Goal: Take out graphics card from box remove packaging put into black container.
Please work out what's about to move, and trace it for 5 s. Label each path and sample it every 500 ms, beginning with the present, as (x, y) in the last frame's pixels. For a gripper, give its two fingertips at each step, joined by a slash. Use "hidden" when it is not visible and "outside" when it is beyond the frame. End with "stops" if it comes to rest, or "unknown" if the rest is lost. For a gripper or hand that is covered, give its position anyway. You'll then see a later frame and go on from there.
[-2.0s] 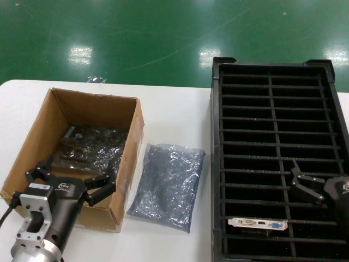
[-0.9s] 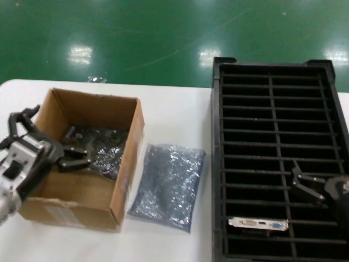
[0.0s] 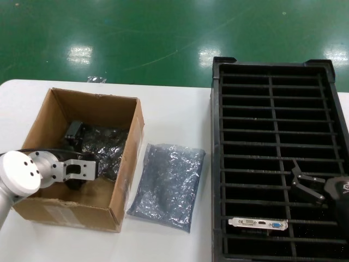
graphics card: (90, 150) (90, 150) (94, 147) (95, 143) (96, 140) (96, 137) (92, 118) (96, 110) (99, 109) (101, 113) (102, 114)
translucent anti-static bag: (92, 150) (92, 150) (95, 147) (96, 144) (97, 140) (97, 137) (94, 118) (99, 111) (104, 110) (108, 115) (110, 117)
robot's left gripper: (90, 129)/(88, 173) (90, 126)/(86, 168) (83, 126)/(81, 161) (81, 133)/(79, 152) (79, 134)/(78, 141) (79, 127)/(79, 130) (73, 105)/(73, 107) (64, 79)/(65, 82) (87, 98)/(87, 101) stops
robot's right gripper: (294, 162)/outside (294, 162)/outside (294, 162)/outside (294, 162)/outside (294, 162)/outside (294, 162)/outside (294, 162)/outside (294, 162)/outside (294, 162)/outside (276, 158)/(334, 147) (225, 166)/(272, 141)

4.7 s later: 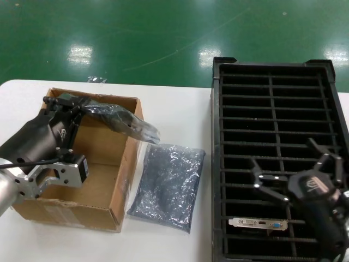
robot's right gripper: (254, 160)/(308, 142) (212, 169)/(256, 142) (187, 170)/(210, 151) (156, 156)/(163, 149) (145, 144)/(147, 142) (158, 127)/(160, 125) (149, 136)/(151, 134) (145, 141)/(147, 138) (143, 127)/(145, 125) (128, 134)/(130, 131) (127, 134)/(128, 131)

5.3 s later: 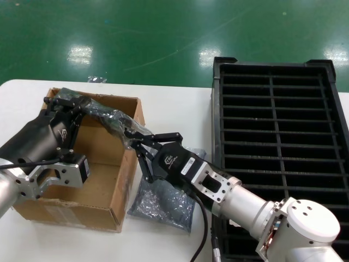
robot's right gripper: (125, 136)/(127, 134) (121, 135)/(126, 128) (116, 139)/(126, 126) (116, 135)/(121, 130) (121, 132)/(124, 129) (128, 139)/(131, 136) (125, 137)/(127, 134) (127, 138)/(131, 132) (122, 147)/(135, 130) (116, 152)/(129, 135) (115, 146)/(121, 137)

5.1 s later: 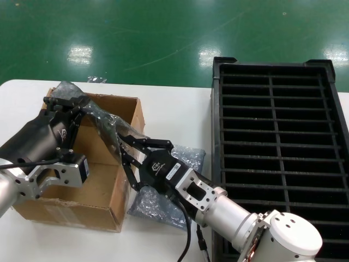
graphics card: (100, 120) (115, 118) (161, 134) (220, 145) (249, 147) (247, 150) (237, 175) (234, 186) (242, 193) (252, 203) (260, 203)
translucent anti-static bag: (102, 118) (107, 103) (114, 103) (116, 104) stops
robot's right gripper: (116, 144)/(121, 138) (133, 140)/(137, 135) (175, 160)/(179, 154) (247, 169)/(251, 165) (264, 170)/(268, 166) (260, 172)/(264, 167) (252, 186)/(255, 180) (257, 191)/(258, 185) (257, 189)/(258, 182) (274, 198)/(272, 191) (276, 196)/(274, 190)

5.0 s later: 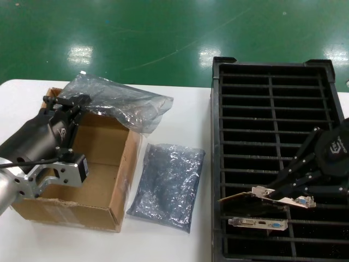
graphics card: (261, 202) (273, 199) (273, 197) (275, 198) (273, 189) (272, 180) (259, 175) (259, 174) (262, 179) (268, 180) (270, 177)
black slotted container: (281, 161) (281, 161) (280, 158) (279, 154) (278, 152) (276, 150) (276, 150) (276, 150) (276, 150) (275, 149) (272, 145)
graphics card: (257, 227) (257, 227) (255, 221) (251, 217) (248, 212) (245, 207) (245, 207) (245, 207) (245, 207) (242, 205) (234, 196)
robot's right gripper: (276, 196)/(274, 190) (283, 193)/(281, 187) (283, 192)/(281, 187) (287, 193)/(285, 188) (285, 178)/(283, 173) (282, 175)/(280, 170) (267, 169)/(265, 164) (272, 168)/(271, 163) (273, 175)/(271, 169) (280, 175)/(279, 170) (284, 172)/(282, 167)

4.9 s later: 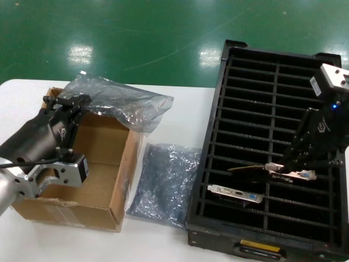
graphics card: (269, 175) (274, 186) (273, 182) (269, 181) (254, 185) stops
translucent anti-static bag: (117, 103) (117, 103) (117, 103) (117, 103) (117, 103) (127, 117) (137, 131) (147, 146) (157, 141) (167, 149) (176, 156)
robot's left gripper: (87, 98)/(87, 102) (87, 98)/(87, 102) (87, 98)/(87, 102) (87, 98)/(87, 102) (87, 98)/(87, 102) (90, 100)/(91, 104) (119, 141)/(121, 143) (144, 160)/(147, 161) (160, 161)/(163, 161) (164, 169)/(169, 170) (166, 155)/(183, 159)
robot's right gripper: (284, 171)/(282, 166) (289, 181)/(287, 176) (287, 177)/(285, 171) (277, 174)/(274, 167) (275, 179)/(269, 162) (287, 194)/(272, 155) (296, 200)/(273, 143) (298, 202)/(273, 141) stops

